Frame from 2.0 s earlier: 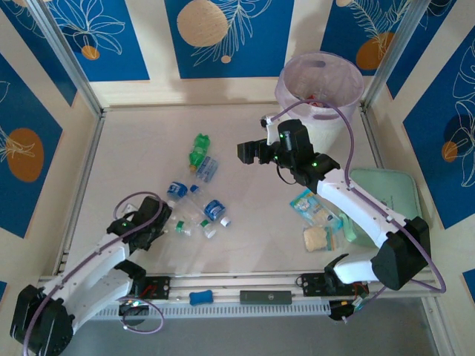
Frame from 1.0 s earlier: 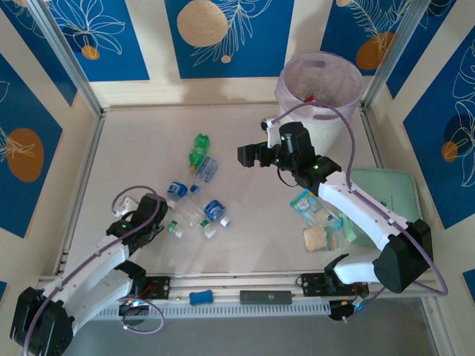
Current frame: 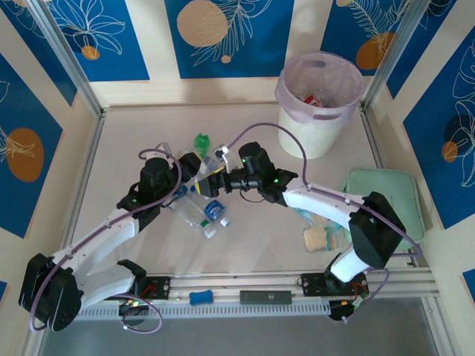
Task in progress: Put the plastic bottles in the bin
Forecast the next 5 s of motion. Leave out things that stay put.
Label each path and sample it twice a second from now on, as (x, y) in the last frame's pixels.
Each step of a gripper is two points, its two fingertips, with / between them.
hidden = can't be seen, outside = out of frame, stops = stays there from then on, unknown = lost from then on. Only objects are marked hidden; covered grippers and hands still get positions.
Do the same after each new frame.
clear bottle with green neck band and white label: (207, 170) (210, 169) (213, 168) (215, 167) (259, 126) (305, 79) (324, 65) (322, 82) (320, 99) stops
robot's left gripper: (189, 164)/(198, 157) (196, 167)/(203, 159) (196, 170)/(205, 161) (179, 170)/(193, 156) (176, 184)/(192, 169) (185, 182)/(202, 171) (182, 183)/(200, 173) (178, 185)/(197, 175) (174, 187)/(194, 178) (155, 181)/(180, 174) (156, 187)/(181, 183)
robot's right gripper: (197, 185)/(211, 176) (197, 186)/(210, 179) (199, 186)/(208, 181) (211, 177)/(221, 173) (249, 134)/(261, 131) (298, 84)/(313, 84) (311, 72)/(326, 74) (305, 84)/(322, 87) (305, 72)/(333, 76) (279, 111)/(305, 112) (254, 148)/(278, 149)

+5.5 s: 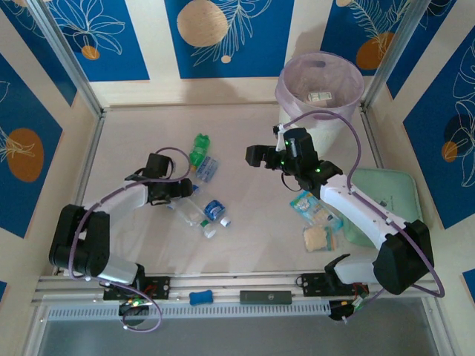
blue-label bottle with white cap: (180, 185) (179, 184) (178, 184) (177, 175) (193, 175) (210, 176) (215, 174) (233, 171) (276, 123) (314, 76) (323, 77)
robot's left gripper: (166, 192)/(187, 189) (170, 190)/(187, 188) (171, 191)/(186, 189) (172, 181)/(186, 179) (197, 172)/(208, 172) (215, 179)/(225, 180) (219, 176)/(229, 178) (210, 175)/(229, 176) (184, 186)/(207, 181) stops
robot's right gripper: (250, 152)/(274, 152) (253, 151)/(277, 151) (253, 151)/(278, 151) (250, 150)/(273, 150) (223, 156)/(241, 156) (211, 158)/(227, 159) (216, 157)/(226, 158) (227, 157)/(237, 157) (273, 108)/(287, 108) (319, 53)/(337, 53) (326, 67)/(341, 70)

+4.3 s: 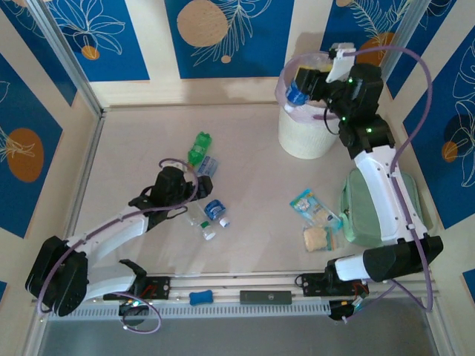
blue-label bottle with white cap: (306, 80) (327, 70) (319, 88) (320, 97) stops
blue-label bottle with white cap: (210, 205) (210, 205) (210, 205) (210, 205) (210, 205) (210, 205) (210, 205) (213, 204) (215, 204) (215, 201) (246, 161)
robot's left gripper: (185, 187)/(208, 182) (185, 187)/(208, 182) (183, 187)/(205, 181) (181, 190)/(203, 184) (176, 189)/(198, 181) (161, 193)/(182, 181) (155, 199)/(174, 185) (156, 201)/(175, 187) (158, 201)/(176, 187) (159, 201)/(177, 187) (166, 199)/(184, 187)
robot's right gripper: (303, 69)/(320, 68) (328, 56)/(345, 58) (320, 67)/(338, 74) (321, 66)/(344, 74) (267, 130)/(289, 132) (224, 182)/(244, 178) (205, 198)/(223, 189) (205, 205)/(221, 194) (210, 210)/(224, 198) (210, 206)/(220, 197) (217, 168)/(228, 165)

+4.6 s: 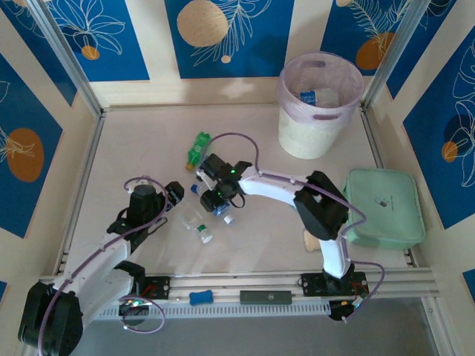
blue-label bottle with white cap: (215, 201) (253, 150) (291, 100) (327, 57) (318, 65) (312, 70) (307, 80) stops
robot's left gripper: (159, 201)/(177, 187) (168, 197)/(186, 185) (181, 189)/(201, 181) (183, 191)/(204, 184) (180, 190)/(201, 184) (180, 191)/(201, 184) (179, 191)/(201, 184) (166, 198)/(189, 189) (168, 214)/(189, 201) (177, 216)/(196, 204) (181, 211)/(192, 204)
robot's right gripper: (210, 204)/(220, 196) (224, 157)/(235, 154) (272, 88)/(284, 88) (320, 51)/(334, 54) (312, 62)/(325, 64) (303, 65)/(321, 69) (302, 67)/(324, 70) (276, 99)/(303, 96) (257, 145)/(281, 143) (242, 161)/(264, 162) (236, 166)/(258, 166)

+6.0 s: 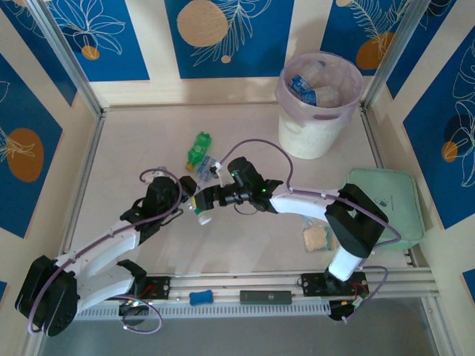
clear bottle with green neck band: (193, 197) (194, 196) (201, 188) (226, 162) (270, 121) (317, 80) (336, 71) (339, 83) (340, 88) stops
robot's left gripper: (182, 189)/(191, 181) (184, 188)/(192, 179) (182, 191)/(196, 175) (161, 188)/(176, 171) (175, 192)/(193, 178) (189, 189)/(208, 179) (187, 190)/(207, 181) (184, 191)/(205, 183) (186, 181)/(209, 175) (194, 175)/(218, 174) (195, 176)/(217, 178)
robot's right gripper: (195, 201)/(208, 196) (190, 203)/(201, 200) (193, 200)/(201, 198) (212, 180)/(222, 179) (261, 124)/(273, 123) (317, 78)/(332, 79) (329, 78)/(343, 82) (328, 76)/(351, 84) (323, 82)/(351, 89) (269, 144)/(292, 145) (256, 168)/(277, 174)

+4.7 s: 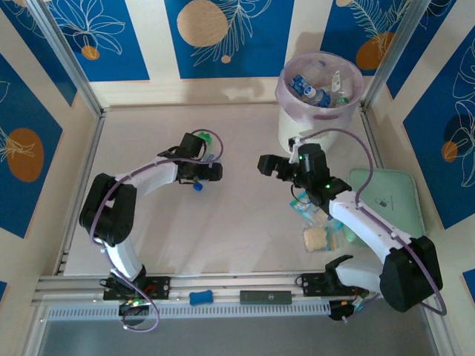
clear bottle with blue cap: (206, 171) (207, 171) (209, 170) (214, 173) (227, 177) (236, 173) (254, 152) (271, 132) (296, 93) (307, 62) (307, 63)
robot's left gripper: (194, 173)/(218, 174) (197, 176)/(217, 178) (202, 174)/(214, 175) (208, 178)/(219, 179) (222, 184)/(231, 186) (226, 184)/(236, 187) (223, 183)/(239, 187) (193, 176)/(217, 175) (185, 187)/(209, 182) stops
robot's right gripper: (262, 160)/(284, 163) (254, 168)/(274, 174) (252, 169)/(273, 175) (246, 166)/(265, 173) (232, 163)/(249, 170) (229, 166)/(242, 172) (231, 167)/(240, 171) (257, 143)/(267, 144) (291, 83)/(304, 82) (308, 49)/(323, 48) (303, 59)/(316, 59)

